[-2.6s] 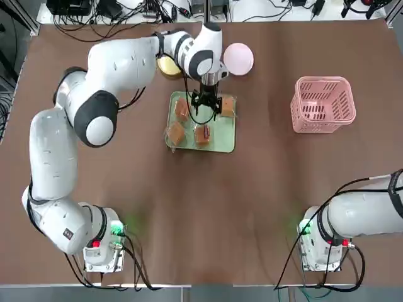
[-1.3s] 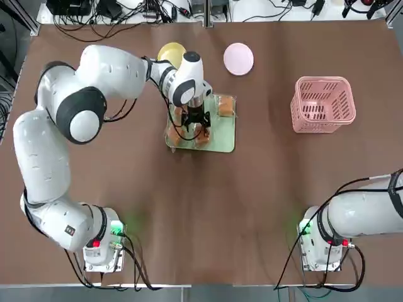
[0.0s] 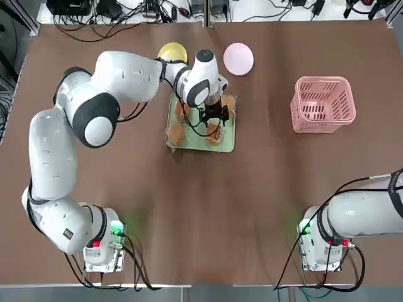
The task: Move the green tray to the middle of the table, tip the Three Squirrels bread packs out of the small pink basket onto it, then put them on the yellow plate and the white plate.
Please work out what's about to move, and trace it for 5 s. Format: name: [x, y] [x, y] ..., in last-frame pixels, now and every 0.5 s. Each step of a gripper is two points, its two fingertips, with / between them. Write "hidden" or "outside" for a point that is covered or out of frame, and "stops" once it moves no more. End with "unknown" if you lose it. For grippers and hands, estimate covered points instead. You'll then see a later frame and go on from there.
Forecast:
left gripper: [207, 127]/[224, 126] [207, 122]/[224, 121] [208, 118]/[225, 115] [208, 115]/[225, 112] outside outside outside [116, 53]/[133, 57] [136, 68]/[153, 72] [170, 93]/[186, 96] [176, 103]/[192, 107]
right gripper: [345, 17]/[370, 19] [345, 17]/[370, 19] [345, 17]/[370, 19] [340, 17]/[364, 18] [326, 18]/[349, 17] [312, 19]/[333, 15] [276, 39]/[295, 36] [248, 62]/[266, 61] [231, 82]/[248, 84] [220, 101]/[236, 103] [218, 106]/[233, 107]

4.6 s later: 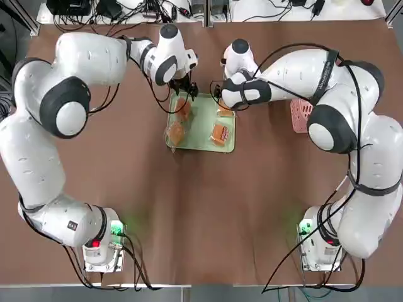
wrapped orange bread pack: [225, 107] [225, 107] [231, 91] [236, 74] [241, 58] stops
wrapped brown bread pack: [182, 109] [182, 109] [182, 108] [182, 107] [183, 106] [182, 105] [178, 99] [167, 73] [163, 57] [166, 55] [169, 53]
left gripper: [177, 98]/[193, 101] [176, 104]/[191, 108] [176, 104]/[191, 107] [176, 103]/[191, 106] [176, 102]/[191, 104] [176, 105]/[190, 108] [173, 97]/[187, 101] [161, 70]/[175, 73] [156, 54]/[171, 56] [160, 52]/[174, 53] [163, 49]/[177, 50]
right gripper: [218, 105]/[234, 106] [219, 106]/[233, 107] [224, 89]/[238, 90] [230, 71]/[243, 73] [236, 54]/[249, 56] [237, 54]/[250, 56] [236, 54]/[250, 56] [233, 51]/[249, 53] [227, 64]/[245, 66] [221, 89]/[238, 91] [214, 113]/[231, 116]

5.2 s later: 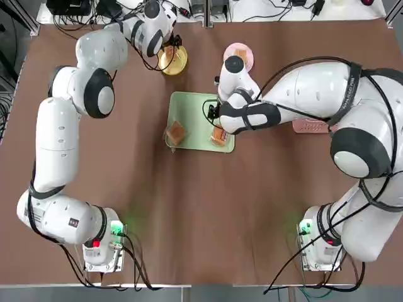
wrapped bread pack with label: [219, 135] [218, 137] [218, 138] [219, 133] [222, 123] [232, 85] [245, 49] [242, 48] [241, 51] stops
wrapped orange bread pack: [176, 133] [176, 133] [176, 133] [176, 133] [176, 133] [174, 135] [173, 135] [172, 135] [167, 101] [166, 78] [167, 62]
left gripper: [164, 48]/[178, 49] [170, 70]/[185, 73] [175, 92]/[191, 96] [175, 112]/[190, 117] [171, 131]/[186, 135] [170, 136]/[184, 140] [169, 136]/[181, 140] [168, 135]/[181, 140] [163, 100]/[176, 104] [161, 76]/[175, 79] [162, 58]/[175, 60]
right gripper: [212, 123]/[228, 126] [212, 128]/[227, 131] [212, 133]/[225, 135] [213, 128]/[226, 130] [217, 116]/[229, 118] [227, 77]/[239, 79] [241, 41]/[254, 42] [237, 43]/[249, 44] [236, 45]/[248, 47] stops

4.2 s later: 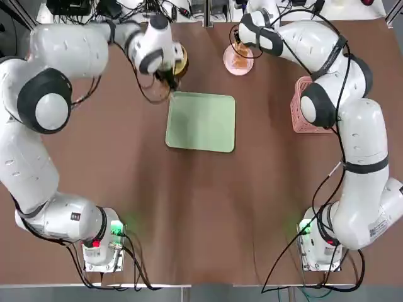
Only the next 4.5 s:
wrapped orange bread pack: [166, 87] [167, 71] [168, 55] [168, 46] [169, 49] [169, 50] [169, 48] [170, 45] stops
left gripper: [161, 86]/[174, 90] [162, 69]/[175, 71] [162, 51]/[175, 53] [163, 42]/[176, 43] [163, 45]/[177, 45] [163, 46]/[178, 47] [163, 44]/[178, 44] [161, 36]/[178, 37] [156, 25]/[174, 27] [130, 24]/[149, 27]
right gripper: [236, 47]/[248, 48] [235, 47]/[248, 49] [235, 48]/[248, 49] [234, 49]/[247, 50] [234, 49]/[247, 50] [235, 48]/[249, 49] [248, 42]/[265, 39] [313, 15]/[330, 6] [332, 15]/[356, 15] [331, 16]/[355, 16]

